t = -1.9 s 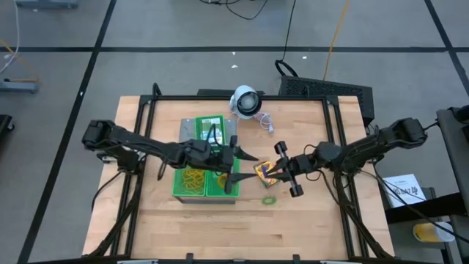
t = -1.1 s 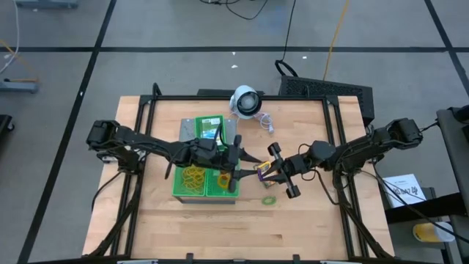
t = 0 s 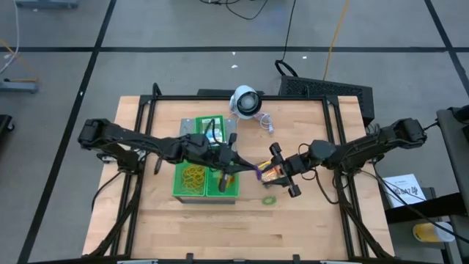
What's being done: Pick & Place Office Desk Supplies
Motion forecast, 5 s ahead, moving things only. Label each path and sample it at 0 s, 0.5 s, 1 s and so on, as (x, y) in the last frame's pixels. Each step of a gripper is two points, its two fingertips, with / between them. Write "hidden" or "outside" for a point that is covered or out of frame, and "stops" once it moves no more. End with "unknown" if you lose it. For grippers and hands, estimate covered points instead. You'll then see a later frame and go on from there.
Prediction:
purple coil hair tie: (258, 172) (232, 181) (226, 177) (226, 181) (226, 184) stops
red coil hair tie: (279, 169) (279, 169) (279, 169) (279, 169) (279, 169) (279, 169) (279, 169) (282, 168) (279, 160) (272, 156) (265, 156)
robot's left gripper: (255, 168)/(255, 169) (231, 177)/(230, 178) (221, 171)/(221, 172) (220, 165)/(221, 175) (220, 156)/(219, 171) (217, 143)/(217, 158) (217, 141)/(219, 155) (217, 142)/(218, 156) (217, 142)/(218, 155) (234, 147)/(236, 160) (257, 155)/(258, 170)
robot's right gripper: (262, 183)/(259, 175) (271, 176)/(269, 166) (274, 174)/(272, 165) (274, 174)/(272, 165) (276, 167)/(277, 160) (282, 169)/(284, 163) (285, 169)/(288, 163) (286, 166)/(286, 165) (278, 157)/(278, 157) (275, 151)/(275, 151) (267, 153)/(267, 152)

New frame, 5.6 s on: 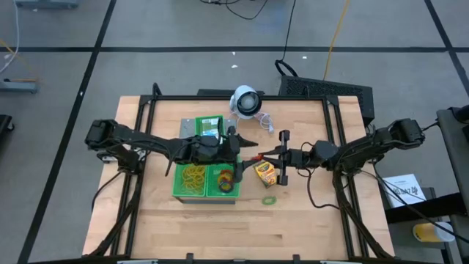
red coil hair tie: (257, 157) (252, 157) (245, 159) (232, 171) (228, 176) stops
green coil hair tie: (269, 200) (269, 200) (269, 200) (269, 200) (269, 200) (269, 200) (269, 200) (269, 200) (270, 201) (272, 200) (270, 189)
robot's left gripper: (257, 146)/(260, 161) (257, 151)/(258, 156) (246, 155)/(246, 157) (229, 174)/(229, 175) (225, 170)/(226, 176) (223, 159)/(224, 175) (226, 144)/(227, 162) (223, 142)/(225, 158) stops
robot's right gripper: (258, 155)/(258, 155) (258, 156)/(258, 155) (259, 163)/(259, 155) (268, 162)/(268, 154) (269, 162)/(269, 155) (272, 184)/(270, 177) (273, 199)/(271, 193) (273, 201)/(272, 193) (276, 199)/(275, 194) (275, 197)/(275, 197) (272, 186)/(272, 186)

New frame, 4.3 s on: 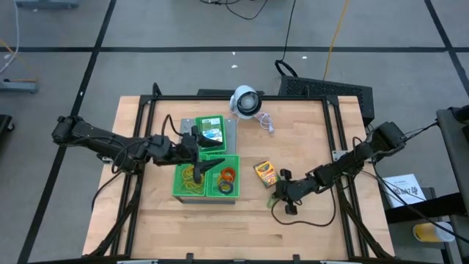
green coil hair tie: (272, 202) (273, 199) (266, 174) (262, 157) (261, 156) (261, 156) (246, 163) (228, 173) (221, 179) stops
robot's left gripper: (223, 143)/(225, 159) (223, 143)/(225, 159) (229, 146)/(231, 163) (243, 144)/(245, 160) (259, 149)/(261, 166) (260, 152)/(261, 160) (256, 152)/(256, 155) (229, 173)/(229, 174) (226, 171)/(227, 181) (222, 157)/(221, 178) (211, 138)/(214, 152)
robot's right gripper: (276, 196)/(276, 196) (274, 196)/(274, 195) (268, 171)/(268, 171) (265, 153)/(265, 153) (266, 152)/(266, 151) (265, 156)/(265, 155) (263, 161)/(264, 154) (261, 166)/(261, 156) (260, 168)/(261, 158) (262, 166)/(263, 156) (266, 179)/(265, 168)

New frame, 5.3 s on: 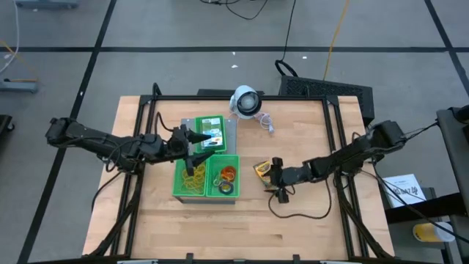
yellow battery pack: (267, 174) (279, 172) (291, 176) (291, 176) (290, 175) (283, 167) (282, 167) (281, 163) (281, 161) (277, 166) (272, 175)
robot's right gripper: (264, 190)/(262, 177) (275, 185)/(275, 173) (289, 193)/(288, 182) (280, 194)/(279, 184) (304, 199)/(306, 192) (296, 166)/(301, 159) (278, 172)/(280, 163) (280, 175)/(281, 165) (283, 166)/(283, 165) (276, 175)/(276, 175) (272, 174)/(272, 174)

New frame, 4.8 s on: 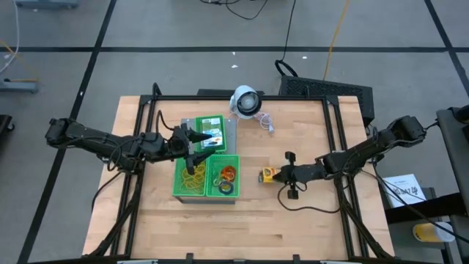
yellow battery pack: (273, 175) (271, 175) (270, 175) (270, 176) (276, 181) (282, 187) (276, 181) (268, 173) (265, 171) stops
robot's right gripper: (273, 178)/(273, 178) (271, 170)/(271, 170) (267, 175)/(267, 175) (265, 188)/(264, 173) (274, 188)/(272, 175) (288, 212)/(284, 202) (299, 202)/(299, 195) (277, 158)/(280, 152) (266, 184)/(265, 174) (265, 192)/(265, 184) (272, 183)/(272, 176)

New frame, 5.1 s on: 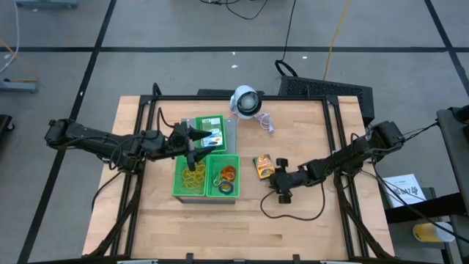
yellow battery pack: (264, 167) (262, 162) (260, 162) (260, 163) (260, 160) (256, 154) (249, 136) (234, 121) (217, 111) (216, 116) (216, 122)
robot's left gripper: (212, 134)/(216, 147) (212, 134)/(216, 147) (212, 134)/(216, 147) (212, 134)/(216, 147) (212, 134)/(216, 147) (212, 133)/(216, 147) (212, 133)/(216, 147) (206, 127)/(211, 142) stops
robot's right gripper: (271, 183)/(271, 176) (264, 179)/(264, 172) (266, 176)/(266, 173) (264, 176)/(264, 176) (259, 166)/(259, 166) (259, 152)/(259, 152) (257, 134)/(257, 134) (243, 118)/(243, 118) (218, 105)/(218, 105) (214, 109)/(214, 109) (212, 120)/(212, 120)

